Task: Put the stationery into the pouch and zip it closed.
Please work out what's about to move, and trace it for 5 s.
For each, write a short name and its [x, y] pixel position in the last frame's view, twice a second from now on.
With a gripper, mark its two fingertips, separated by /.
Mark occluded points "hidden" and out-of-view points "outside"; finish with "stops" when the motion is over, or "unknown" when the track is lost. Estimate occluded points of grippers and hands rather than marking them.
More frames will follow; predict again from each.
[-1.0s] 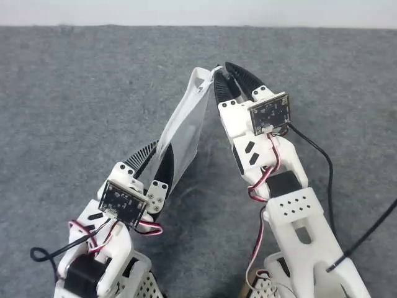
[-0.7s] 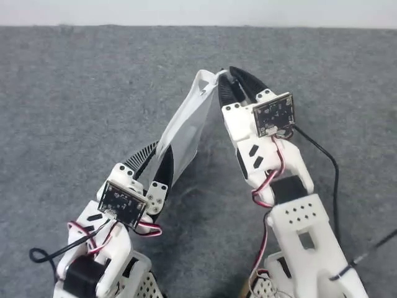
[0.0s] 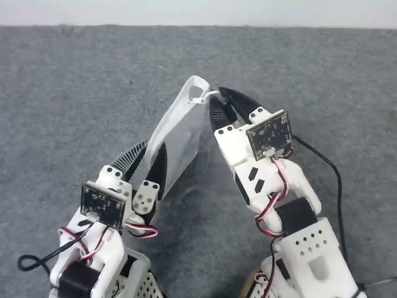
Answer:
translucent mesh zipper pouch: [174, 135] [177, 133] [179, 131] [180, 131] [168, 131] [139, 137] [114, 150] stops
left gripper: [151, 140]/[164, 142] [153, 140]/[165, 142] [154, 140]/[166, 142] [153, 140]/[164, 143] [134, 135]/[151, 136] [91, 129]/[117, 125] [49, 135]/[74, 123] [42, 138]/[58, 128] [63, 132]/[67, 131] [85, 128]/[89, 127] [97, 126]/[101, 125]
right gripper: [212, 91]/[219, 87] [218, 75]/[226, 70] [224, 66]/[235, 60] [226, 81]/[251, 70] [215, 114]/[253, 96] [197, 137]/[231, 115] [194, 140]/[226, 117] [195, 137]/[217, 121] [203, 124]/[209, 119] [221, 115]/[224, 113] [242, 125]/[245, 123]

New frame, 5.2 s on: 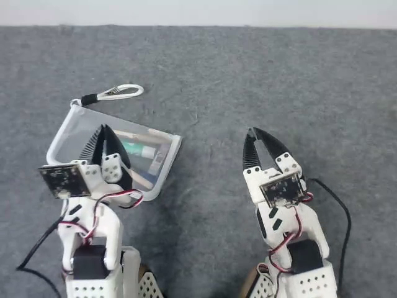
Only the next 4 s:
left gripper: [102, 125]/[105, 124] [139, 132]/[142, 133] [158, 144]/[161, 145] [162, 164]/[165, 165] [157, 184]/[160, 185] [155, 189]/[158, 190] stops
right gripper: [250, 129]/[254, 127] [257, 137]/[262, 136] [256, 163]/[261, 161] [255, 192]/[260, 191] [258, 207]/[262, 206] stops

